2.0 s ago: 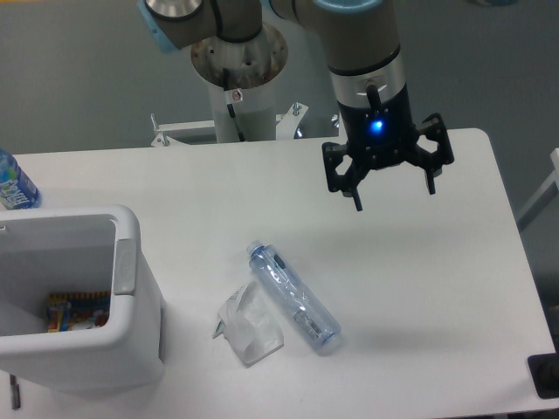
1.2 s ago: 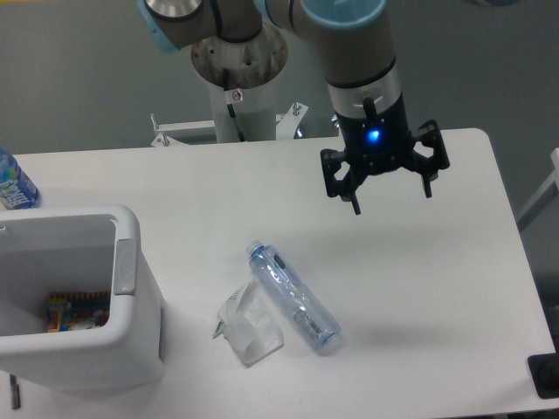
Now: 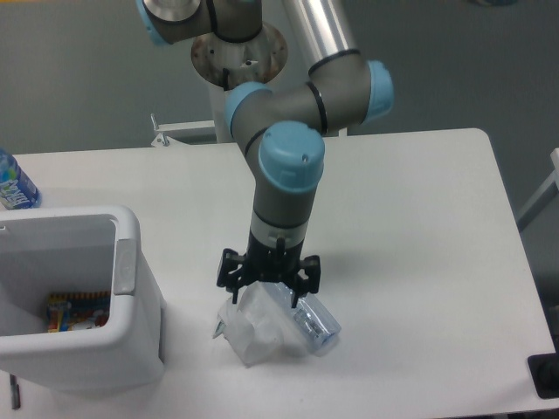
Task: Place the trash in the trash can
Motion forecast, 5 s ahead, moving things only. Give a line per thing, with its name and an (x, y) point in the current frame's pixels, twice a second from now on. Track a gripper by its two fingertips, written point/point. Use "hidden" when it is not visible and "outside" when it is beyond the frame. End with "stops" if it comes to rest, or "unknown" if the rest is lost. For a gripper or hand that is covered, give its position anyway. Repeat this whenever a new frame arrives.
crumpled white plastic wrapper: (250, 326) (250, 326) (250, 326) (251, 329) (255, 336) (264, 352) (296, 348) (224, 304) (109, 276) (62, 283) (69, 294)
gripper: (289, 302)/(234, 298) (270, 317)/(219, 312) (269, 329)/(222, 326) (245, 329)/(244, 329) (245, 332)/(245, 332) (249, 348)/(249, 348) (290, 344)/(290, 344) (243, 276)/(243, 276) (83, 247)/(83, 247) (31, 260)/(31, 260) (63, 274)/(2, 261)

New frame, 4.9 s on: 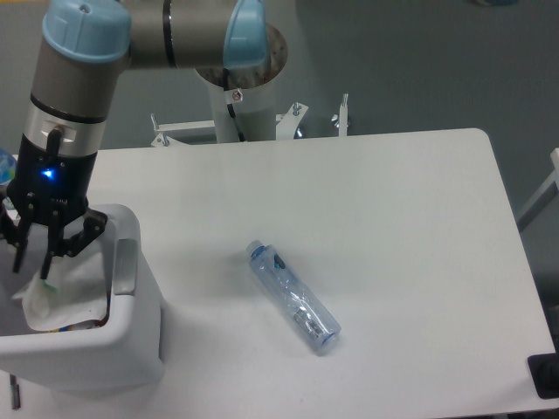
crumpled white plastic wrapper: (66, 292) (94, 318) stops
gripper: (48, 275)/(16, 267) (73, 268)/outside (247, 267)/(183, 275) (317, 255)/(274, 276) (331, 278)/(292, 302) (332, 292)/(295, 317) (329, 299)/(290, 322) (324, 300)/(286, 321) (322, 302)/(290, 319) (320, 303)/(294, 317) (320, 302)/(295, 316)

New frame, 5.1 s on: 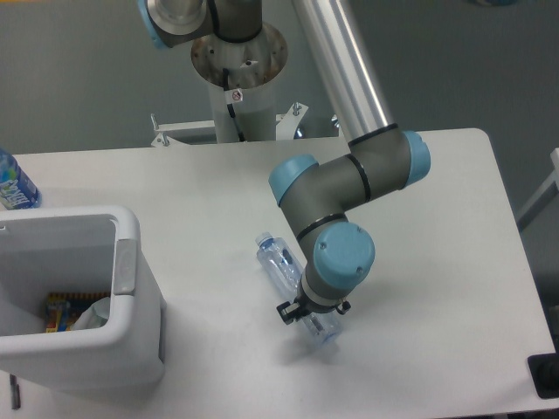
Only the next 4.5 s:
clear plastic bottle: (298, 290) (316, 297) (317, 317) (271, 302) (151, 287) (53, 289) (57, 299) (88, 310) (101, 314) (101, 314)
gripper: (321, 302)/(295, 315) (342, 305)/(313, 319) (355, 322)/(317, 336) (297, 309)/(248, 318) (199, 288)/(143, 292) (59, 295)/(1, 290) (77, 287)/outside (128, 280)/(40, 277) (291, 264)/(213, 279) (370, 212)/(303, 212)

